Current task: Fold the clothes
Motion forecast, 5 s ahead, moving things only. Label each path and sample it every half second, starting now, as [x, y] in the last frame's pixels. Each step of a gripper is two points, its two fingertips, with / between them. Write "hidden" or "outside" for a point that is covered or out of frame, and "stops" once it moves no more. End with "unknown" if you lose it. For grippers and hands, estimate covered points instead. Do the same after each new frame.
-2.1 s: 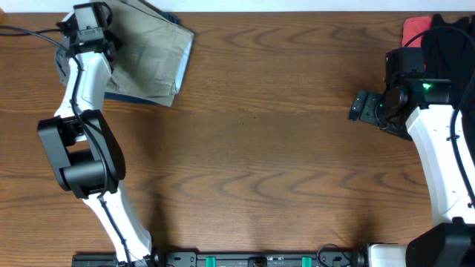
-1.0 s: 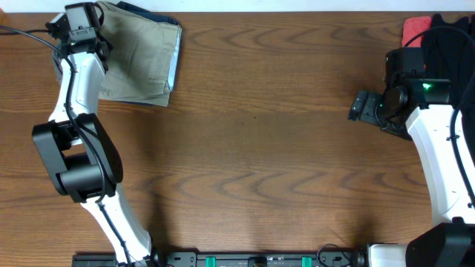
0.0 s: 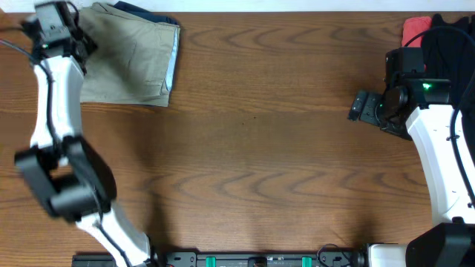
robot's left gripper: [49, 56]/[79, 33] [83, 70]/[119, 46] [134, 140]/[176, 129] [128, 217]/[170, 208] [131, 184]/[173, 178] [140, 173]/[175, 169] [122, 152]/[157, 145] [122, 148]/[162, 146] [117, 149]/[157, 144] stops

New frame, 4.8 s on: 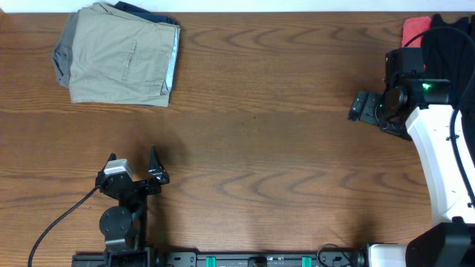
robot's right gripper: [356, 113]/[394, 127] [356, 113]/[394, 127] [358, 112]/[396, 126] [378, 105]/[421, 123] [408, 129]/[456, 147] [402, 155]/[450, 169] [357, 153]/[398, 153] [344, 150]/[382, 147] [337, 149]/[376, 143] [335, 152]/[372, 146] [335, 152]/[372, 146]

